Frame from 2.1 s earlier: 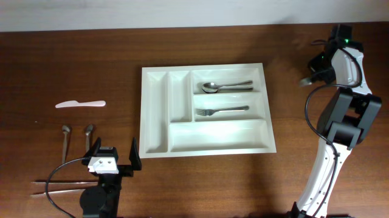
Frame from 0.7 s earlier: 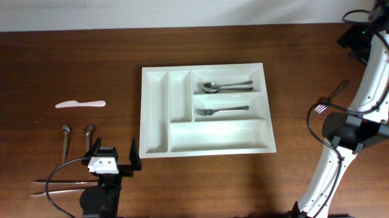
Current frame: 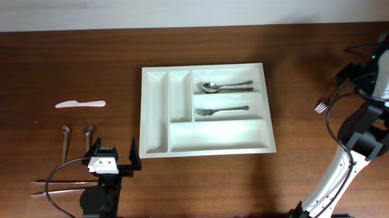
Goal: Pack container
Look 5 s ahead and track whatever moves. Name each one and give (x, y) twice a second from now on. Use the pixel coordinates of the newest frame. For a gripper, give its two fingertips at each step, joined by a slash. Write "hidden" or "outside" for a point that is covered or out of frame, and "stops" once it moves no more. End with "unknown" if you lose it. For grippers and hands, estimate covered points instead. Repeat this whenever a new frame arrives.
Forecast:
metal fork: (332, 97) (332, 97) (332, 97) (332, 97) (332, 97) (332, 97) (334, 95) (335, 93) (299, 73) (239, 77) (228, 94)
robot's right gripper: (338, 86)/(360, 105) (329, 86)/(348, 106) (329, 86)/(348, 105) (329, 86)/(349, 105) (327, 89)/(347, 108) (327, 92)/(345, 108) (336, 100)/(336, 100) (335, 97)/(335, 97) (296, 68)/(296, 69) (233, 77)/(233, 77) (226, 100)/(226, 101)

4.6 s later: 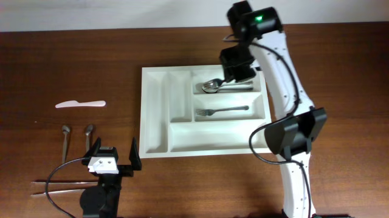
metal fork: (227, 79) (228, 97) (229, 115) stops
robot's left gripper: (100, 139)/(133, 139) (100, 139)/(133, 139) (100, 139)/(133, 139) (100, 139)/(133, 139) (100, 139)/(133, 139) (100, 139)/(133, 139) (99, 139)/(133, 139) (100, 139)/(133, 139) (100, 139)/(133, 139) (104, 140)/(136, 140) (70, 135)/(108, 128)
robot's right gripper: (227, 80)/(227, 81) (227, 102)/(227, 103) (234, 94)/(238, 104) (287, 61)/(307, 82) (310, 68)/(341, 80) (313, 104)/(344, 114) (303, 116)/(332, 125) (318, 112)/(349, 121) (343, 121)/(371, 137) stops

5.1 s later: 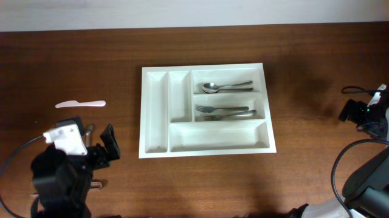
metal tongs: (67, 187) (67, 187) (67, 187) (67, 187) (67, 187) (67, 187) (67, 187) (67, 187) (68, 186) (50, 154) (140, 99)
robot's left gripper: (72, 137)/(109, 128) (44, 188)/(69, 155) (36, 209)/(44, 173) (57, 206)/(66, 173) (70, 204)/(78, 174) (67, 201)/(75, 171) (69, 203)/(77, 173) (69, 201)/(76, 175) (73, 191)/(74, 187) (51, 152)/(51, 150) (145, 104)/(147, 103)

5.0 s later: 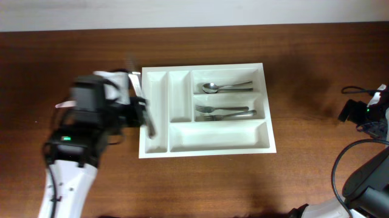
metal tongs: (140, 99) (186, 111) (216, 123) (221, 135) (219, 142) stops
robot's left gripper: (145, 104)/(147, 103) (193, 112)/(197, 115) (211, 122)/(216, 130) (212, 130)/(215, 140) (211, 121)/(216, 137) (171, 75)/(200, 93) (90, 109)/(124, 111) (76, 135)/(108, 129) (73, 140)/(104, 131) (75, 145)/(103, 137) (79, 146)/(106, 138)

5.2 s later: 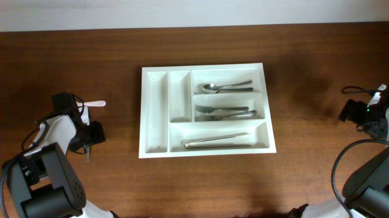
small metal spoon: (89, 142) (89, 140) (92, 131) (111, 101) (148, 102) (157, 110) (157, 110) (159, 110) stops
robot's left gripper: (83, 144)/(102, 138) (92, 142)/(93, 141) (85, 130)/(87, 130) (116, 96)/(118, 95) (146, 97)/(149, 97) (138, 93)/(156, 94) (69, 105)/(102, 104) (47, 140)/(79, 135) (54, 144)/(84, 140) (56, 146)/(86, 143) (66, 149)/(94, 144)

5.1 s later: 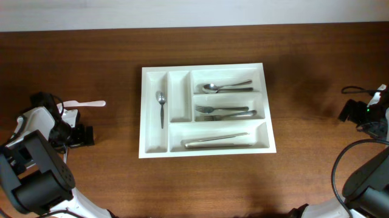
small metal spoon: (66, 144) (71, 142) (76, 141) (79, 140) stops
robot's left gripper: (66, 148)/(94, 144) (73, 145)/(86, 143) (78, 142)/(79, 142) (78, 140)/(78, 140) (71, 138)/(85, 136) (78, 133)/(82, 133) (81, 134)/(81, 134) (76, 130)/(80, 129) (68, 130)/(88, 127) (70, 128)/(89, 125) (69, 127)/(89, 124)

